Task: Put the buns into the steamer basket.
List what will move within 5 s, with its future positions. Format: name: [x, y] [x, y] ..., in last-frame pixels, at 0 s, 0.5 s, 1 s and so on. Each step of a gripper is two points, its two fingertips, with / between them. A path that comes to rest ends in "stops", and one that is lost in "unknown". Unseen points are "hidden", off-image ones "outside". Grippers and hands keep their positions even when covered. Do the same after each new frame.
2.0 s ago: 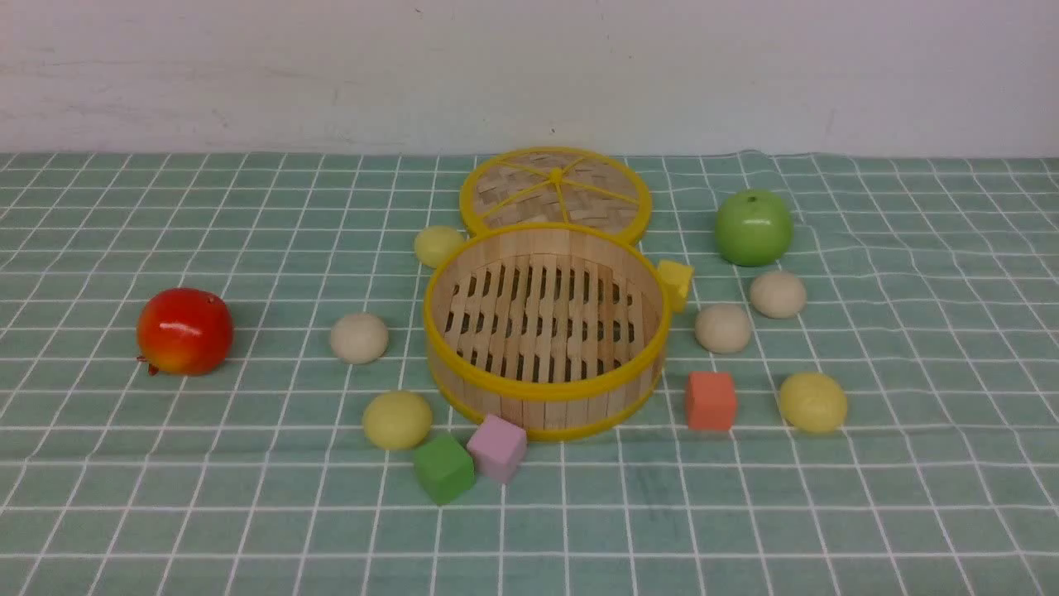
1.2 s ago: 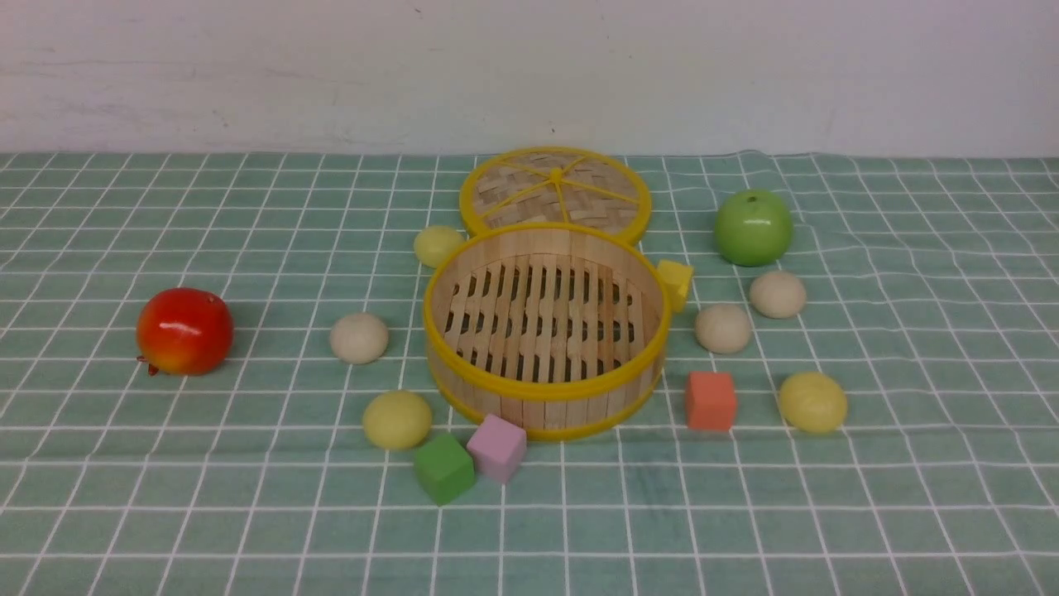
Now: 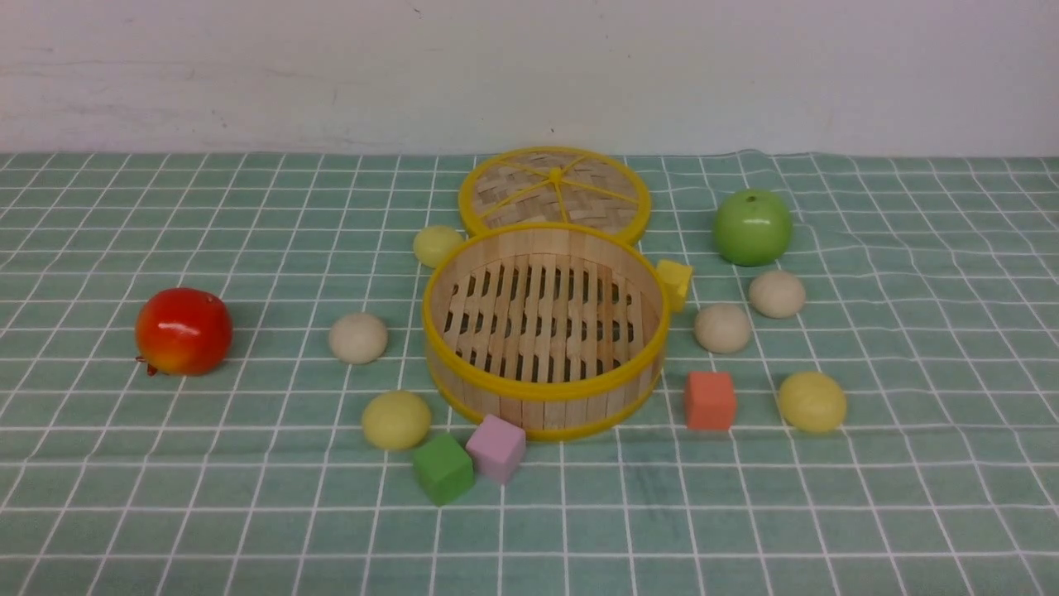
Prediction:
yellow bun: [397, 419] [397, 419] [397, 419] [397, 419] [397, 419] [397, 419] [395, 425] [429, 367] [497, 322] [503, 351] [505, 351]
robot's left gripper: outside outside outside/[30, 466] [255, 380]/[290, 366] [383, 373]/[416, 375] [392, 382]/[424, 385] [403, 406]/[412, 407] [414, 282]/[414, 282] [510, 315]/[510, 315] [500, 326]/[525, 327] [326, 208]/[368, 203]

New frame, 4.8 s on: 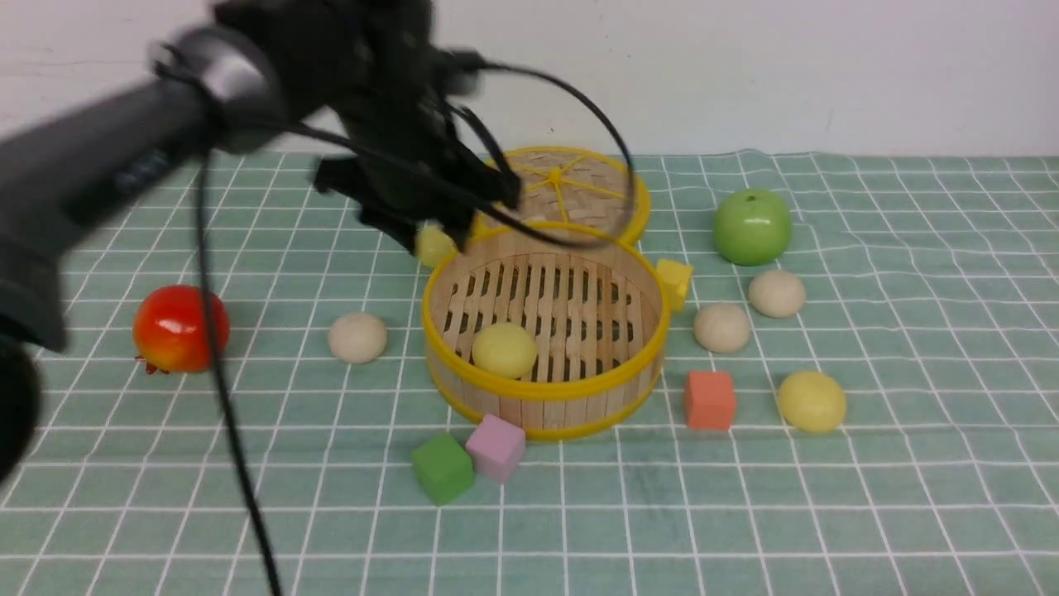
white bun: [359, 338] [359, 338] [372, 288] [385, 238] [402, 206] [436, 242] [470, 278] [490, 300] stops
robot's left gripper: [423, 234]/[471, 234] [325, 269]/[358, 264] [343, 311]/[374, 307] [357, 322]/[359, 322] [450, 176]/[451, 176] [498, 261]/[499, 261] [482, 282]/[517, 282] [448, 184]/[503, 175] [414, 147]/[454, 135] [428, 196]/[458, 191] [442, 213]/[471, 211]

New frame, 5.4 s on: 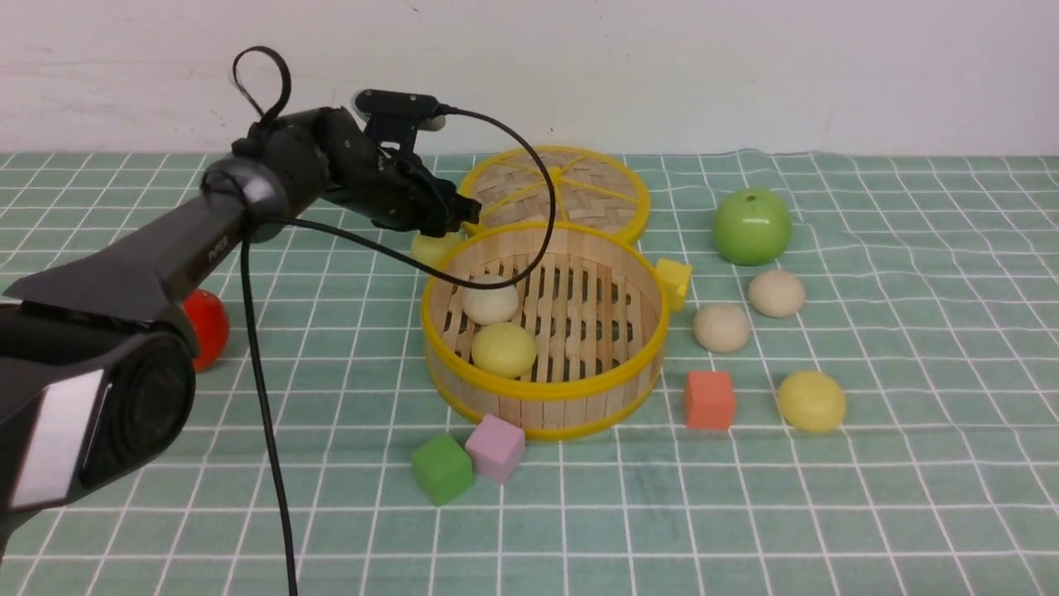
yellow bun: [439, 247] [439, 247] [459, 234] [510, 202] [538, 260] [540, 274] stops
robot's left gripper: [435, 214]/[464, 217] [439, 230]/[460, 231] [446, 189]/[446, 189] [519, 171]/[519, 171] [551, 230]/[551, 230] [531, 235]/[563, 237] [450, 117]/[500, 118] outside [75, 418]/[75, 418] [53, 460]/[53, 460] outside

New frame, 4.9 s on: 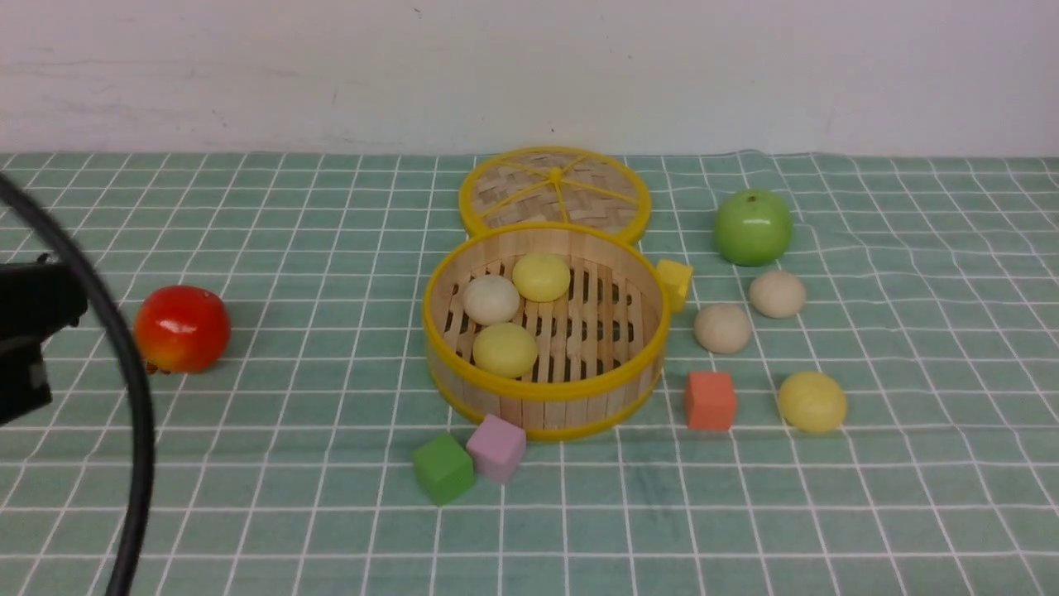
robot's left gripper: [59, 267]/[59, 267] outside outside outside stops
robot's right gripper: outside outside outside outside outside outside outside outside [884, 358]/[919, 358] [799, 361]/[829, 357] [795, 389]/[821, 384]

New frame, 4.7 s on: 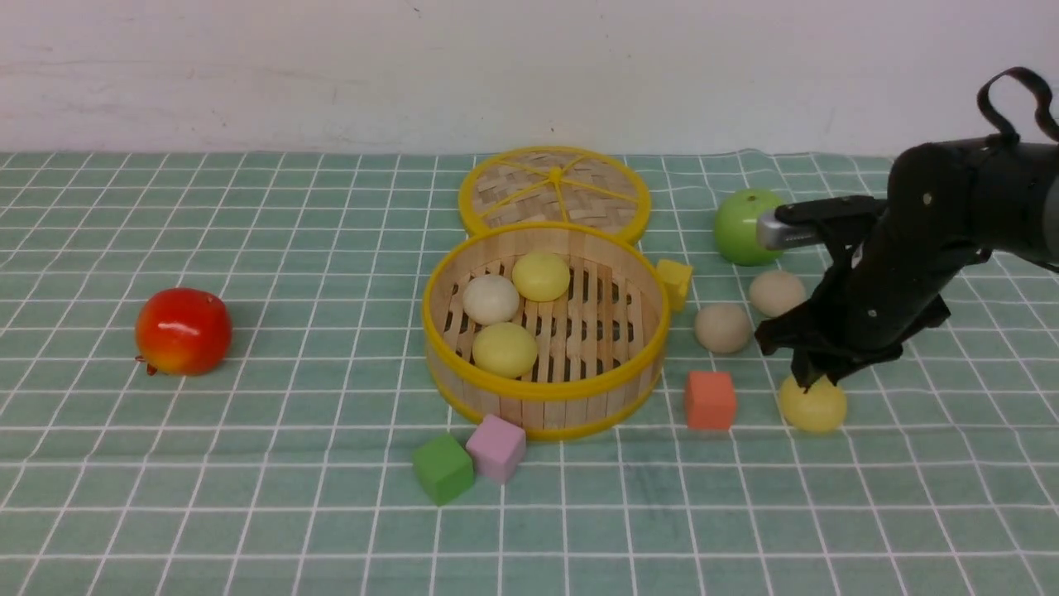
yellow bun: [812, 402] [814, 405] [774, 280] [597, 318] [582, 334] [572, 344] stops
white bun: [721, 328] [721, 328] [721, 328] [721, 328] [721, 328] [721, 328] [721, 328] [723, 316] [698, 284] [592, 256] [592, 279]
robot's right gripper: [794, 378]/[822, 373] [804, 389]/[808, 389] [772, 257]/[774, 257] [594, 293]/[595, 293] [565, 329]/[578, 327] [663, 233]/[706, 224] [704, 294]/[738, 288] [711, 314]/[731, 311] [716, 240]/[719, 240] [589, 249]/[591, 248] [589, 267]/[593, 266]

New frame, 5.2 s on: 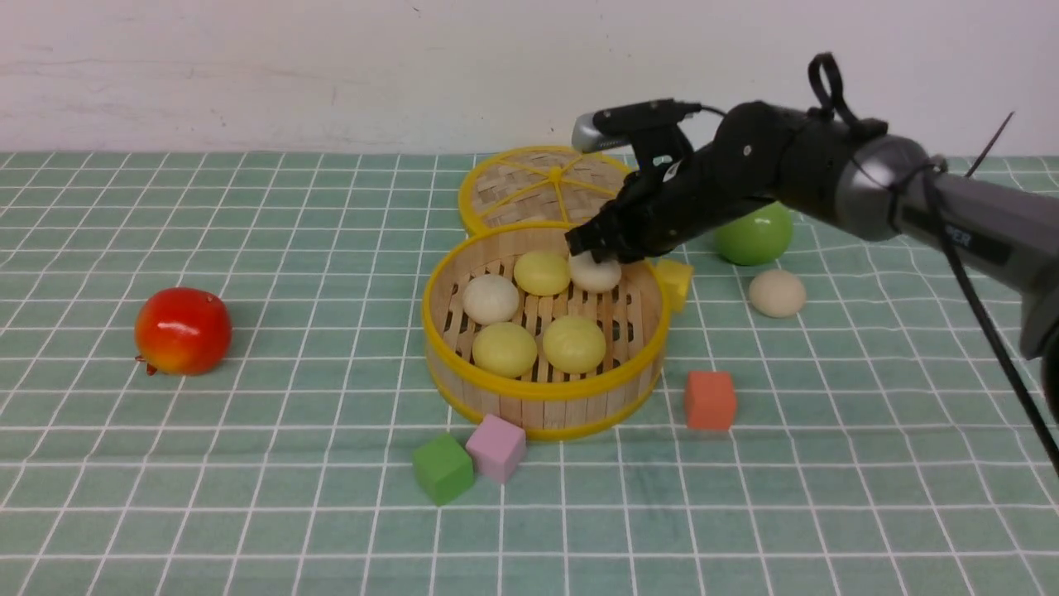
white bun: [778, 295] [778, 295] [778, 295] [778, 295] [778, 295] [778, 295] [778, 295] [727, 234] [637, 255] [639, 303] [632, 315]
robot's right gripper: [593, 250]/[598, 249] [597, 260]/[604, 258] [595, 231]/[644, 223] [779, 250]/[825, 244] [769, 260]/[795, 263] [769, 261]/[794, 263] [766, 279]/[788, 281] [770, 239]/[772, 239] [636, 230]/[638, 230] [630, 283]/[632, 283] [615, 297]/[617, 297]

